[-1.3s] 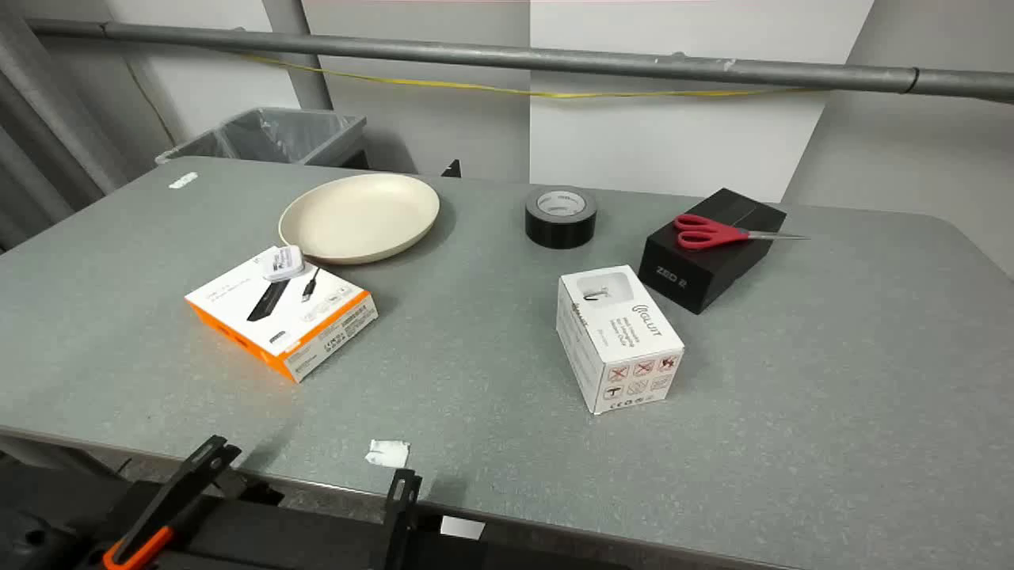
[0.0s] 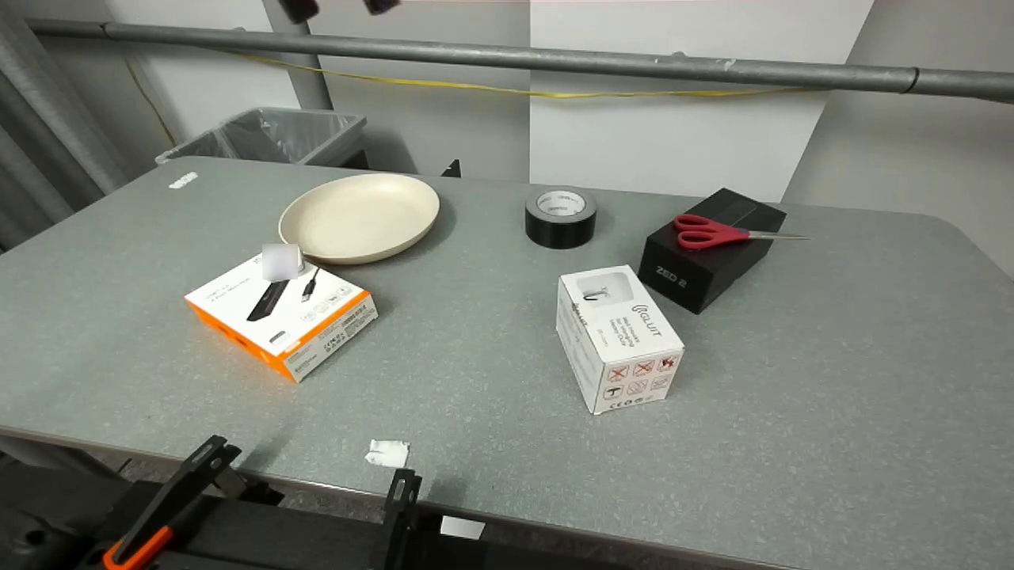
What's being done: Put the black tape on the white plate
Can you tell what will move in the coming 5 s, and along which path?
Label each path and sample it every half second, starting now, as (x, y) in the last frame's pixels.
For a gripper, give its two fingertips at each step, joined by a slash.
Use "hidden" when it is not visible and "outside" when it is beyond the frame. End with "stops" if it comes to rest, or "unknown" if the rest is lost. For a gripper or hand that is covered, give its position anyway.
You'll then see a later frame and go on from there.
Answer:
black tape roll: (559, 217) (559, 217) (559, 217) (559, 217) (559, 217) (559, 217) (559, 217) (559, 216) (548, 199) (491, 136) (416, 156)
robot gripper: (304, 19)/(383, 11) (384, 39)/(463, 39) (460, 61)/(537, 68) (509, 93)/(576, 105) (528, 124)/(583, 139) (519, 155)/(563, 170) (513, 184)/(551, 198) (527, 199)/(546, 208) (521, 185)/(534, 191) (458, 123)/(474, 128) (378, 145)/(396, 150)

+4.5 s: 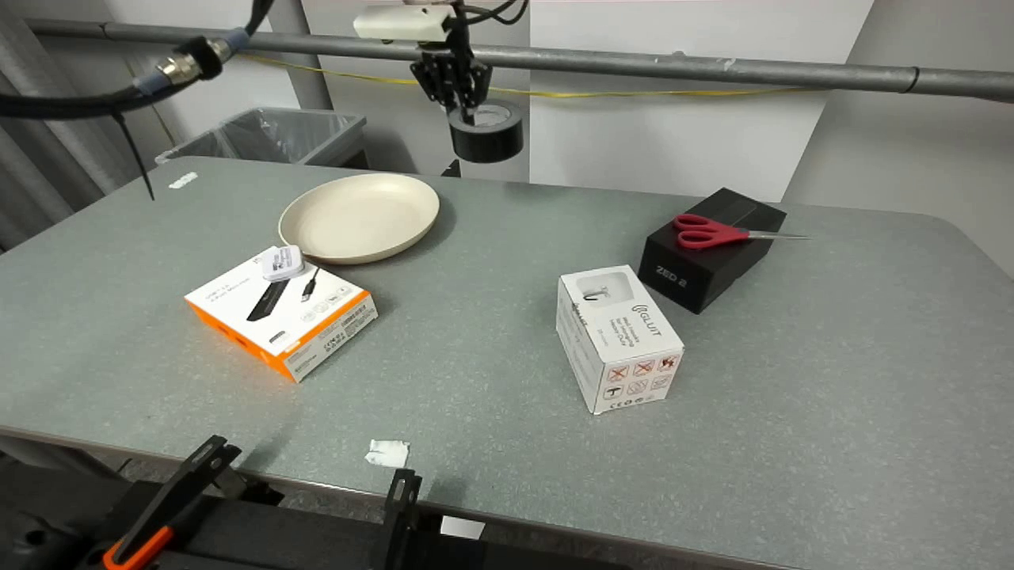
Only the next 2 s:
black tape roll: (486, 131) (411, 158) (398, 180) (389, 201) (383, 217)
robot gripper: (453, 119)/(469, 124) (373, 147)/(390, 152) (356, 170)/(384, 171) (343, 192)/(383, 189) (334, 209)/(382, 203)

